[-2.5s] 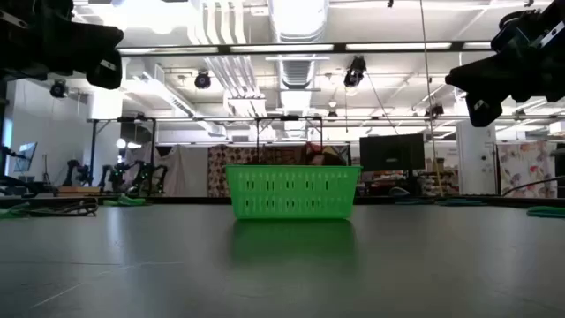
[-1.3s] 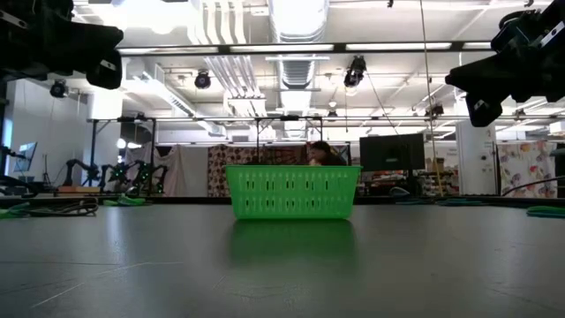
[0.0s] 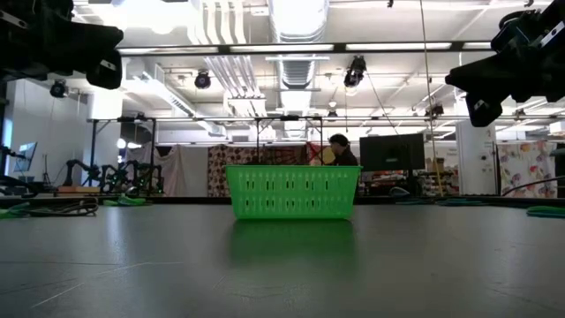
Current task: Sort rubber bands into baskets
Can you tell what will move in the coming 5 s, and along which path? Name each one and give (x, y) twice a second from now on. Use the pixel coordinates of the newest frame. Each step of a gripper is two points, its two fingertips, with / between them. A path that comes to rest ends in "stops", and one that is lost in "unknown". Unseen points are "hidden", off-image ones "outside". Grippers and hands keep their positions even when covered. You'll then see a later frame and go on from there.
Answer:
black rubber band: (444, 205) (444, 205) (444, 205) (444, 205) (444, 205) (444, 205) (444, 205) (444, 205) (426, 204) (409, 202) (403, 206)
right gripper: (477, 125)/(446, 79) (476, 122)/(445, 74) (475, 119)/(445, 68) (464, 147)/(441, 119) (453, 175)/(438, 171) (457, 200)/(441, 201) (448, 206)/(433, 206) (445, 207)/(441, 206) (420, 201)/(416, 200) (395, 194)/(391, 193) (392, 199)/(388, 197)

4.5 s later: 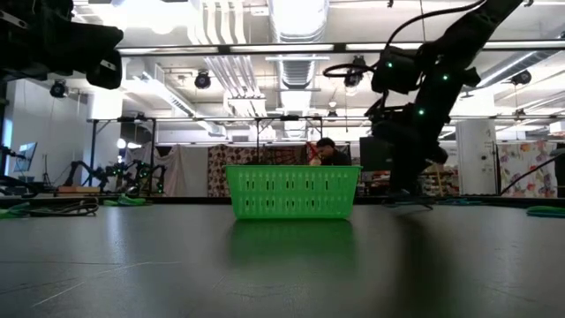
black rubber band: (409, 202) (403, 206) (402, 209) (402, 209) (383, 190) (364, 172) (282, 132) (284, 185) (285, 202) (287, 209) (287, 210)
right gripper: (395, 194)/(391, 193) (392, 199)/(388, 197) (391, 199)/(388, 196) (382, 212)/(378, 207) (368, 186)/(365, 182) (354, 160)/(351, 157) (297, 122)/(294, 118) (283, 173)/(280, 171) (275, 164)/(270, 159) (268, 139)/(262, 131) (313, 153)/(307, 147)

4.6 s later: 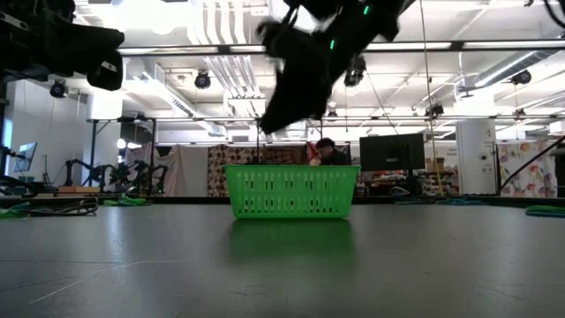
green plastic basket: (291, 192) (291, 192) (291, 192) (291, 192) (291, 192) (291, 192) (291, 192) (291, 192) (288, 192) (280, 192) (280, 192)
black rubber band: (429, 202) (429, 202) (429, 202) (429, 202) (429, 202) (420, 194) (397, 174) (373, 154) (318, 103) (297, 72) (296, 122)
right gripper: (267, 134)/(260, 125) (325, 158)/(319, 152) (383, 181)/(377, 178) (424, 197)/(418, 196) (435, 201)/(427, 202) (422, 190)/(418, 190) (392, 158)/(389, 157) (363, 126)/(359, 125) (303, 64)/(299, 60) (295, 62)/(291, 57) (291, 111)/(288, 107)

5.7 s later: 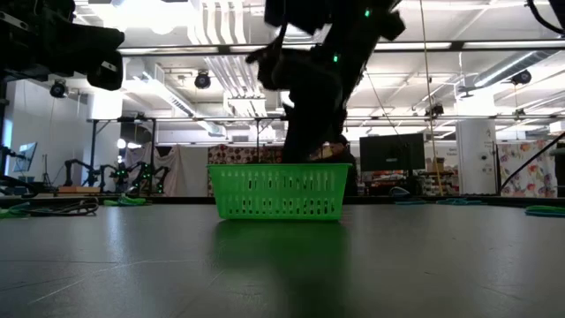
black rubber band: (295, 192) (300, 208) stops
black rubber band: (409, 201) (409, 201) (409, 201) (409, 201) (409, 201) (407, 201) (401, 199) (396, 197) (388, 193) (378, 189) (366, 154)
blue rubber band: (411, 203) (411, 203) (411, 203) (411, 203) (411, 203) (410, 203) (407, 202) (404, 202) (395, 202) (381, 204) (373, 205)
right gripper: (286, 180)/(282, 177) (283, 175)/(275, 170) (388, 127)/(373, 128) (399, 155)/(385, 156) (411, 184)/(397, 184) (414, 199)/(401, 198) (404, 193)/(395, 193) (395, 188)/(390, 188) (390, 181)/(386, 180) (388, 173)/(384, 172) (367, 135)/(363, 133)

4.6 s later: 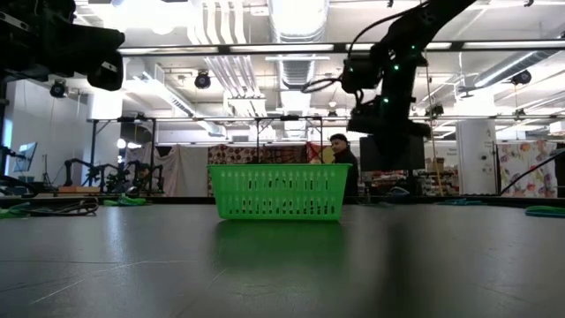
black rubber band: (376, 188) (364, 146) (351, 103) (281, 138) (269, 186) (268, 204) stops
blue rubber band: (378, 204) (371, 205) (365, 206) stops
left gripper: (117, 88)/(124, 36) (117, 88)/(124, 36) (117, 88)/(124, 36) (117, 88)/(124, 36) (117, 88)/(124, 36) (117, 90)/(124, 38) (117, 90)/(125, 39) (120, 101)/(126, 68) (124, 114)/(127, 105) (93, 165)/(99, 161) (75, 206)/(82, 203)
right gripper: (388, 171)/(384, 170) (362, 125)/(358, 124) (335, 79)/(332, 77) (285, 119)/(280, 115) (271, 168)/(264, 163) (375, 131)/(370, 127) (486, 171)/(481, 168) (453, 141)/(447, 137) (384, 88)/(378, 83) (387, 79)/(382, 73) (397, 79)/(392, 73)

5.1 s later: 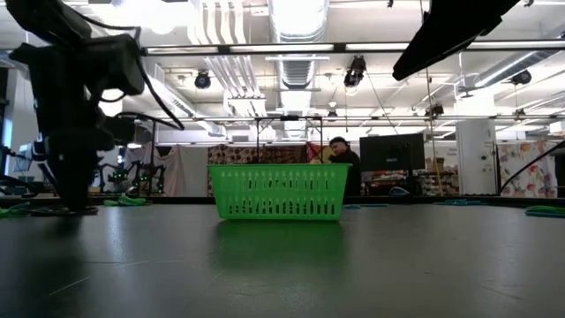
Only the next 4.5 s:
black rubber band: (62, 210) (76, 211) (76, 211) (76, 211) (87, 209) (142, 185) (215, 159) (206, 194) (203, 208) (203, 208)
left gripper: (74, 211)/(81, 208) (102, 208)/(107, 207) (125, 163)/(130, 161) (104, 206)/(109, 204) (120, 204)/(124, 202) (172, 166)/(176, 163) (225, 127)/(230, 124) (207, 156)/(212, 153) (191, 172)/(200, 170) (184, 191)/(195, 190)

